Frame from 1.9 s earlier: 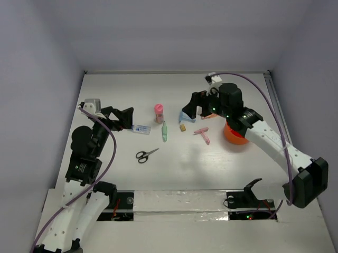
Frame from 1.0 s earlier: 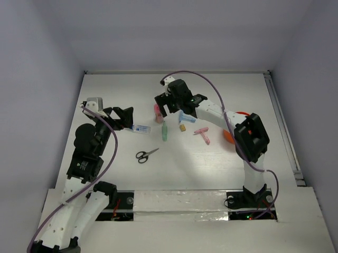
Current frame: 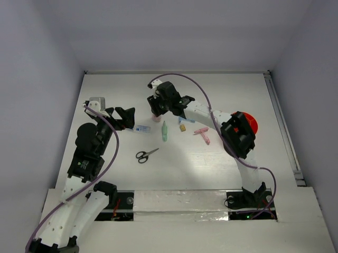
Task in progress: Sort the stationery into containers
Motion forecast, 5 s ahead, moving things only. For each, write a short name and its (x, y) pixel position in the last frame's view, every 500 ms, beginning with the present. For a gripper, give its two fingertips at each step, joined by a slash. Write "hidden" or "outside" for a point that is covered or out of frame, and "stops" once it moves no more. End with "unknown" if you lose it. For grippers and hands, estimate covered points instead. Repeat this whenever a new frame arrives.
pink-capped tube: (156, 113) hidden hidden hidden hidden hidden hidden (243, 124) stops
clear bottle with blue cap: (138, 129) (138, 129) (138, 129) (138, 129) (138, 129) (138, 129) (138, 129) (138, 129) (138, 129) (136, 127) (154, 102)
robot's left gripper: (114, 108)/(134, 108) (115, 108)/(135, 108) (123, 109)/(142, 111) (124, 111)/(142, 111) (124, 116)/(141, 111) (127, 126)/(141, 118) (118, 111)/(135, 105) (93, 102)/(113, 94) (94, 103)/(113, 96) stops
robot's right gripper: (152, 112)/(158, 107) (167, 98)/(175, 94) (239, 92)/(249, 94) (243, 107)/(253, 109) (245, 111)/(254, 114) (240, 116)/(254, 120) (224, 102)/(238, 103) (146, 122)/(153, 113) (132, 135)/(136, 124) (131, 129)/(133, 123) (133, 107)/(138, 103)

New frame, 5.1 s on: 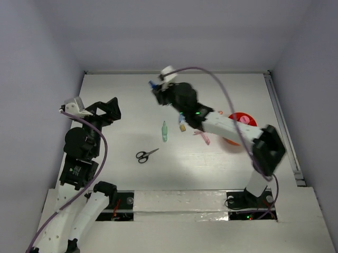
clear bottle with blue cap: (160, 93) (231, 97) (233, 112) (232, 115) (231, 115) hidden hidden (231, 124) stops
black-handled scissors: (146, 155) (146, 155) (146, 155) (146, 155) (146, 155) (146, 155) (146, 155) (146, 155) (146, 155) (141, 157) (150, 141)
robot's left gripper: (97, 103)/(116, 97) (102, 103)/(121, 99) (104, 103)/(123, 99) (105, 103)/(125, 99) (106, 103)/(125, 99) (106, 103)/(125, 99) (106, 103)/(125, 99) (102, 103)/(121, 98) (98, 103)/(117, 98) stops
robot's right gripper: (153, 89)/(159, 85) (229, 91)/(235, 92) (232, 106)/(238, 107) (231, 110)/(237, 111) (230, 108)/(236, 110) (232, 110)/(239, 112) (224, 109)/(236, 109) (158, 128)/(158, 128) (137, 156)/(140, 148) (138, 154)/(140, 147) (134, 151)/(134, 151)

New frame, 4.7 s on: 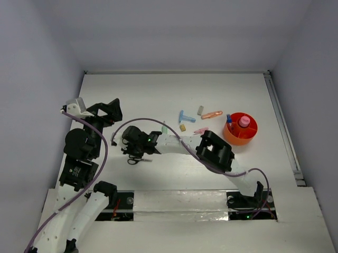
black-handled scissors: (138, 159) (161, 125) (214, 109) (261, 114) (260, 117) (255, 117) (253, 118) hidden (249, 121) stops
robot's left gripper: (98, 103)/(118, 98) (98, 103)/(117, 98) (102, 104)/(122, 101) (110, 105)/(129, 104) (112, 105)/(131, 105) (112, 105)/(131, 105) (113, 105)/(131, 105) (117, 105)/(136, 104) (121, 106)/(140, 105) stops
robot's right gripper: (134, 153)/(134, 153) (144, 139)/(144, 139) (236, 94)/(236, 94) (284, 118)/(284, 118) (274, 113)/(274, 113) (266, 113)/(266, 113) (263, 113)/(268, 116) (205, 109)/(206, 109) (178, 127)/(186, 124) (181, 128)/(184, 127) (213, 95)/(217, 95)

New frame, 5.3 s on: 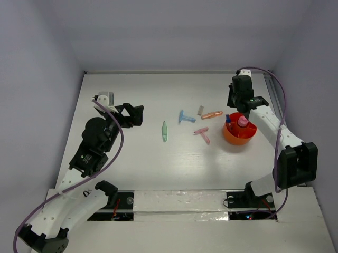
robot's right gripper: (231, 100)/(235, 101) (235, 108)/(239, 108) (236, 113)/(239, 113) (233, 115)/(243, 115) (228, 102)/(239, 102) (203, 107)/(212, 106) (198, 110)/(207, 110) (198, 105)/(200, 105) (228, 88)/(231, 88) (239, 105)/(242, 106) (236, 113)/(239, 114)

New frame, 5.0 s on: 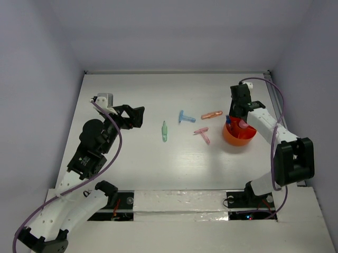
green highlighter: (164, 129) (164, 129) (164, 129) hidden hidden hidden hidden (162, 121) (163, 123) (166, 126) (167, 127)
translucent green highlighter cap: (165, 135) (165, 135) (165, 135) hidden hidden hidden hidden (167, 127) (168, 128) (171, 131) (172, 132)
robot's left gripper: (124, 106)/(143, 107) (124, 106)/(143, 107) (125, 106)/(143, 107) (121, 105)/(139, 105) (119, 105)/(136, 103) (120, 105)/(137, 103) (121, 105)/(137, 103) (135, 114)/(146, 112) (153, 120)/(163, 121) (156, 122)/(165, 121) (161, 121)/(165, 120)
robot's right gripper: (236, 113)/(239, 113) (234, 111)/(240, 112) (216, 105)/(218, 105) (168, 132)/(177, 129) (160, 136)/(168, 134) (164, 137)/(170, 136) (166, 139)/(169, 138) (170, 137)/(174, 135) (172, 135)/(175, 133) (174, 137)/(177, 135) (173, 138)/(176, 136)

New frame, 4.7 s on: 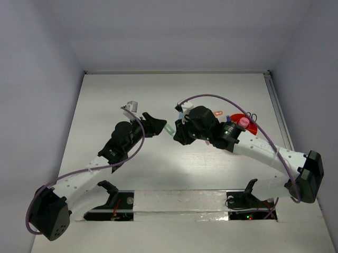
green highlighter: (167, 127) (167, 128) (168, 127) (168, 119) (166, 115) (164, 117) (164, 119) (165, 119) (167, 121) (169, 124) (170, 125)
translucent green highlighter cap: (172, 132) (172, 132) (172, 131) (174, 123) (172, 120) (170, 122) (171, 124) (171, 123) (171, 119) (171, 116) (170, 119)
robot's left gripper: (158, 121)/(165, 121) (163, 121)/(165, 120) (163, 118)/(165, 119) (150, 119)/(157, 119) (154, 123)/(162, 126) (157, 120)/(164, 123) (163, 122)/(166, 124) (165, 123)/(166, 124) (167, 126)/(169, 128) stops
robot's right gripper: (174, 138)/(177, 136) (173, 139)/(176, 136) (175, 139)/(178, 137) (179, 131)/(182, 129) (175, 123)/(178, 122) (175, 130)/(178, 129) (175, 130)/(178, 129) (176, 128)/(178, 127) (175, 111)/(178, 110) (168, 105)/(171, 104) (167, 113)/(170, 112)

